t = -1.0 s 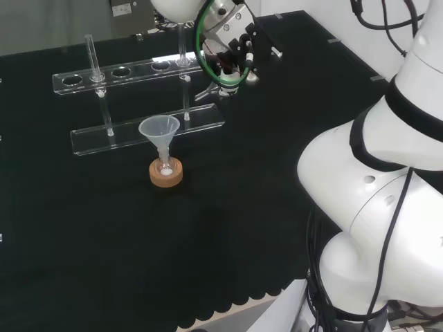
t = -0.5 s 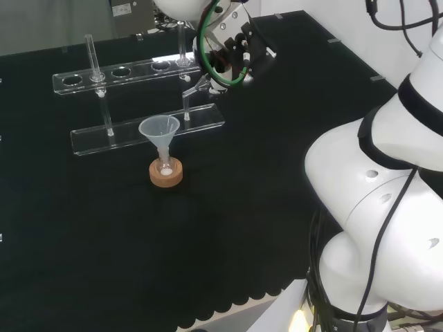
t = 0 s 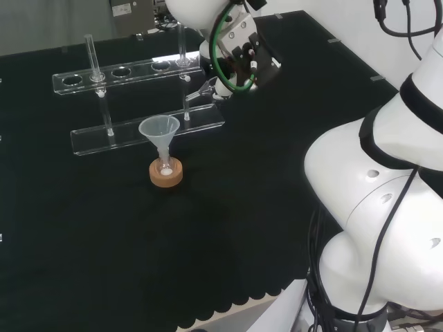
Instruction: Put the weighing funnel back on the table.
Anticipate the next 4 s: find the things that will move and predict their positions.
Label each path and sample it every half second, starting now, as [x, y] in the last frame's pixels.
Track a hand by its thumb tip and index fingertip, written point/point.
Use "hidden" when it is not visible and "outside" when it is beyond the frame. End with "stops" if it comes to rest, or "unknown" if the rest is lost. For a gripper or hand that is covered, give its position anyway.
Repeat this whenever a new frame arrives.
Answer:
glass weighing funnel: [207, 88] [217, 97] [220, 109] [221, 119] [222, 126] [221, 134] [220, 138] [222, 140] [226, 140]
five-fingered robot hand: [217, 96]/[212, 80] [226, 104]/[220, 87] [229, 117]/[224, 99] [230, 127]/[225, 110] [230, 135]/[225, 117] [229, 142]/[225, 126] [229, 146]/[224, 130] [230, 147]/[225, 130] [233, 148]/[223, 127]

